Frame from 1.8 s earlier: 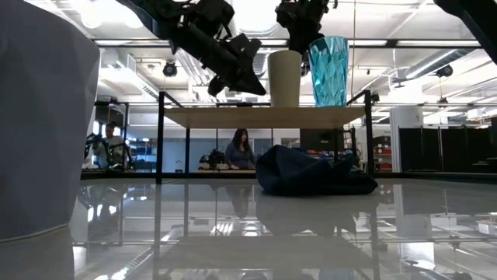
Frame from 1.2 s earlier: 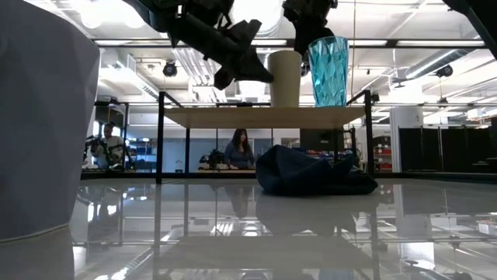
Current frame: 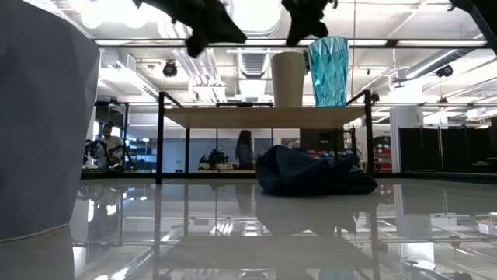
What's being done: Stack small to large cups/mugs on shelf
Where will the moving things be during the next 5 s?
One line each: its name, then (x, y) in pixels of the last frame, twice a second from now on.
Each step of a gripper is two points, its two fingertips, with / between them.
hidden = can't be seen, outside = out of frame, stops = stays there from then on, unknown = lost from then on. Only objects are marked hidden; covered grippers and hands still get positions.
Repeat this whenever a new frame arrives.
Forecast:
robot's left gripper: (246, 40)/(246, 40) (210, 30)/(210, 30) (185, 26)/(185, 19) (168, 17)/(166, 8) (149, 16)/(146, 7) (131, 9)/outside (87, 17)/(81, 4) (14, 1)/outside outside outside outside
robot's right gripper: (288, 44)/(288, 45) outside/(273, 1) outside outside outside outside outside outside outside outside outside

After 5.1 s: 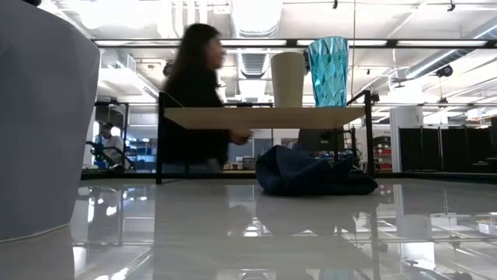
purple faceted mug: (37, 123) (37, 123) (40, 122) (78, 120) (219, 118) (219, 118) (219, 118) (225, 119) (245, 116) (225, 93) (226, 103)
robot's left gripper: outside outside outside outside (171, 104)/(167, 88) (98, 52)/(89, 35) (84, 29)/(77, 15) (84, 25)/(77, 12) (93, 29)/(87, 16) stops
robot's right gripper: outside outside outside outside outside (289, 5)/(311, 33) (257, 35)/(291, 70) (254, 68)/(286, 102) (284, 109)/(308, 132) (264, 88)/(266, 91) (255, 80)/(260, 86)

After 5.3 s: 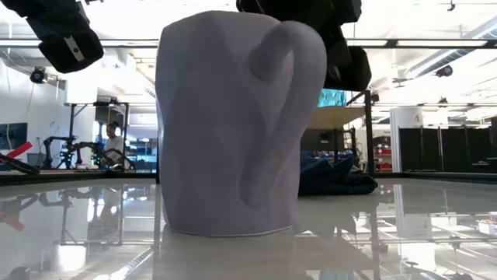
purple faceted mug: (235, 121) (252, 119) (253, 122) (230, 131) (207, 140) (202, 150) stops
robot's left gripper: (92, 30)/(86, 17) (92, 31)/(86, 18) (89, 40)/(83, 28) (89, 40)/(83, 28) (89, 40)/(83, 28) (94, 42)/(89, 30) (141, 71)/(143, 61) (147, 126)/(151, 118) (161, 138)/(165, 132) (168, 142)/(173, 137) (163, 95)/(166, 88)
robot's right gripper: (265, 93)/(273, 101) (260, 102)/(272, 116) (253, 114)/(255, 116) (221, 118)/(222, 119) (221, 129)/(225, 130) (212, 131)/(223, 137) (206, 95)/(220, 105) (248, 100)/(252, 102) (235, 118)/(236, 118) (235, 113)/(236, 114) (251, 89)/(251, 89)

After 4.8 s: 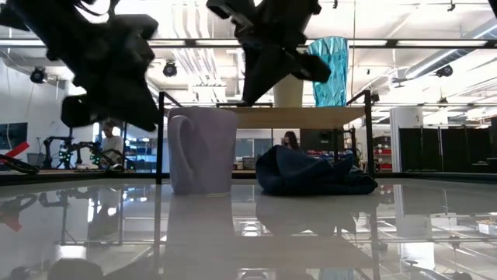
purple faceted mug: (202, 150) (202, 150) (202, 150) (202, 150) (202, 150) (202, 150) (199, 150) (207, 101) (216, 52) (225, 65) (234, 77)
robot's left gripper: (162, 133)/(167, 127) (170, 84)/(174, 75) (173, 64)/(175, 63) (176, 98)/(185, 93) (189, 102)/(200, 95) (174, 129)/(186, 125) (182, 137)/(187, 135) (192, 128)/(192, 128) (203, 50)/(203, 50) (207, 60)/(207, 60) (228, 77)/(228, 77)
robot's right gripper: (248, 103)/(249, 103) (248, 78)/(257, 83) (274, 58)/(291, 67) (326, 19)/(343, 29) (349, 16)/(366, 25) stops

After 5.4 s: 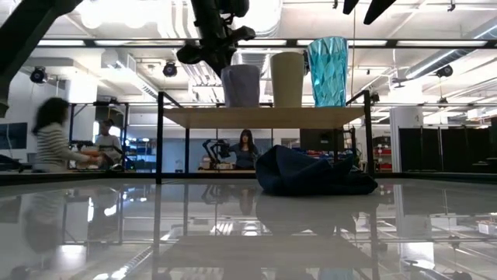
robot's left gripper: (228, 84)/(228, 84) (230, 82)/(230, 82) (232, 81)/(234, 80) (232, 81)/(233, 80) (232, 80)/(234, 80) (229, 76)/(231, 75) (234, 82)/(235, 81) (234, 83)/(237, 82) (231, 82)/(241, 77) (213, 74)/(222, 70) (212, 85)/(213, 85)

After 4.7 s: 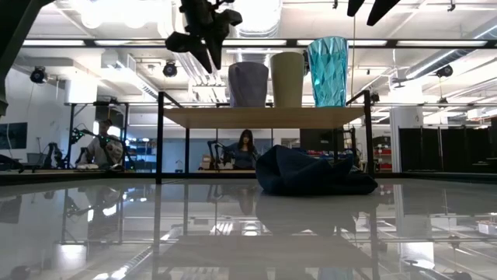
robot's left gripper: (212, 74)/(219, 71) (212, 88)/(213, 87) (218, 62)/(219, 62) (207, 72)/(207, 71) (211, 71)/(211, 70) (222, 80)/(223, 79) (234, 77)/(234, 76) (239, 75)/(239, 74) (242, 81)/(242, 80) stops
robot's right gripper: (352, 19)/(369, 27) (353, 19)/(370, 27) outside/(325, 2) (275, 17)/(275, 17) (256, 58)/(256, 58) (256, 68)/(256, 68) (256, 71)/(256, 71) (257, 72)/(257, 72) (257, 71)/(257, 71) (255, 69)/(255, 69) (252, 63)/(252, 63)

